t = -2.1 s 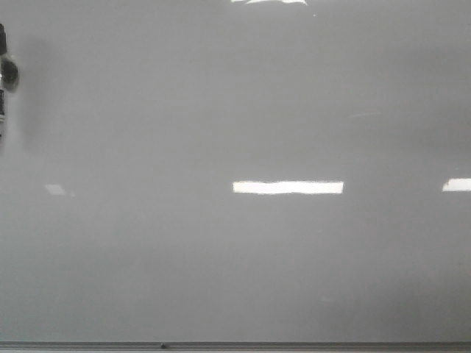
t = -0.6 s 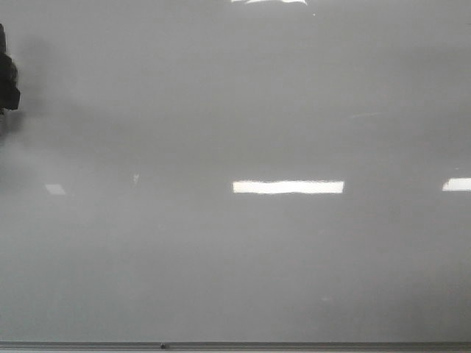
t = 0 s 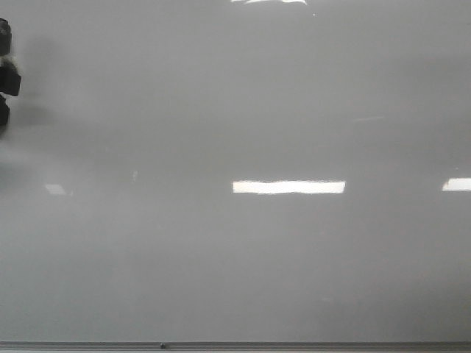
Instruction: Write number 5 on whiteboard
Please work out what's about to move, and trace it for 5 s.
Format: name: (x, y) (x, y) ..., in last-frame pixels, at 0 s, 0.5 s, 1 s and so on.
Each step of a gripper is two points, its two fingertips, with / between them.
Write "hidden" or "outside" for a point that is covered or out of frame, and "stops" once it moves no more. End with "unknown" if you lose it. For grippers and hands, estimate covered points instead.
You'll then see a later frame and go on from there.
black whiteboard marker with taped magnet: (3, 72) hidden hidden (217, 65) (255, 82) (279, 90) (305, 77) (404, 31) (406, 18) (356, 19) (333, 54)
left gripper: (18, 87)/(5, 116) (11, 81)/(0, 103) (70, 106)/(71, 110) (129, 131)/(143, 117) (186, 162)/(208, 140) (211, 170)/(236, 147) (219, 163)/(244, 140) outside outside outside outside
right gripper: outside outside outside (440, 74)/(414, 32) (394, 82)/(358, 34) (346, 96)/(311, 46) (346, 94)/(312, 49) outside (412, 38)/(400, 16) (382, 35)/(371, 14) (353, 72)/(345, 55)

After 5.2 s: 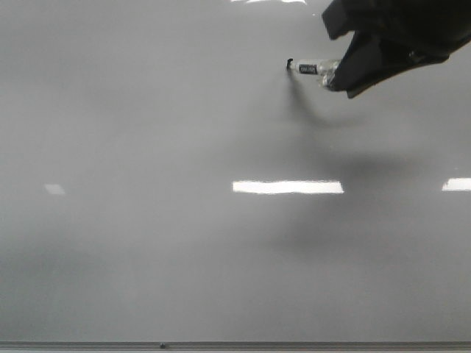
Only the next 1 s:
black whiteboard marker with taped magnet: (325, 71) (356, 93) (315, 120)
right gripper: (343, 90)/(336, 75) (383, 118)/(372, 103) (343, 159)/(330, 140)

